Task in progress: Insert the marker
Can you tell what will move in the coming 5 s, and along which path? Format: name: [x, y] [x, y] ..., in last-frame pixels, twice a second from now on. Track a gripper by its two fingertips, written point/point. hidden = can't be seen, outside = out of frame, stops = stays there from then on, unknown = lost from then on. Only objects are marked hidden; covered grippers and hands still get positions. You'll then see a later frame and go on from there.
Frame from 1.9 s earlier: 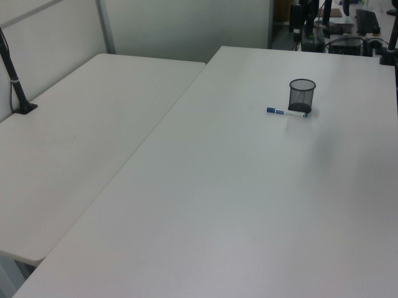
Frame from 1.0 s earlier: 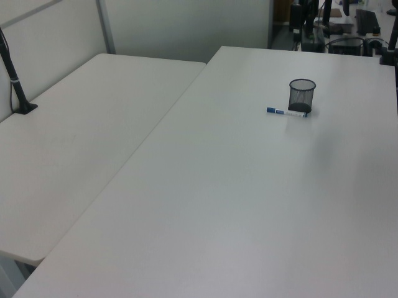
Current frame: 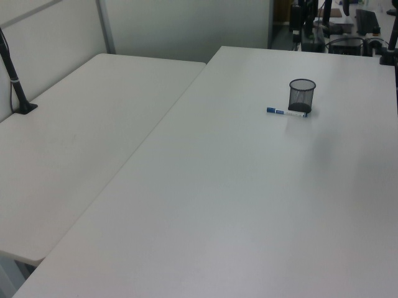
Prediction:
gripper: [307, 34]/[297, 42] [299, 38]/[288, 46] [279, 53]/[268, 62] [271, 67]/[259, 77] [272, 78]/[263, 89] [277, 88]/[270, 98] [282, 91]/[277, 101] [282, 102]/[277, 113] [280, 106]/[275, 115] [278, 109]/[275, 116] [277, 111]/[275, 115]

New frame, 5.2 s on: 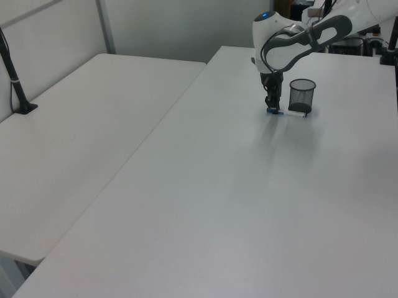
blue and white marker: [287, 112] [287, 112] [285, 98] [286, 76] [292, 61] [294, 62] [292, 72] [292, 75] [298, 79] [299, 79] [301, 84]
gripper: [277, 111]/[276, 114] [277, 111]/[276, 113] [275, 96]/[274, 98] [278, 72]/[276, 74] [285, 51]/[283, 53] [284, 61]/[282, 63] [282, 70]/[280, 72] [283, 72]/[281, 74] [288, 76]/[287, 78] [289, 77]/[288, 79] [293, 71]/[290, 74]

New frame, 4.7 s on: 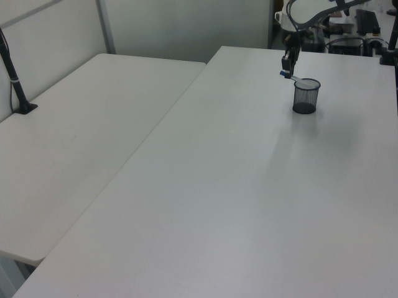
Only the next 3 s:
blue and white marker: [299, 80] [302, 86] [305, 91] stops
gripper: [290, 75]/[288, 78] [293, 69]/[290, 72] [300, 48]/[292, 57] [315, 26]/[309, 33] [318, 22]/[313, 28] [315, 23]/[308, 30] [315, 23]/[308, 30]

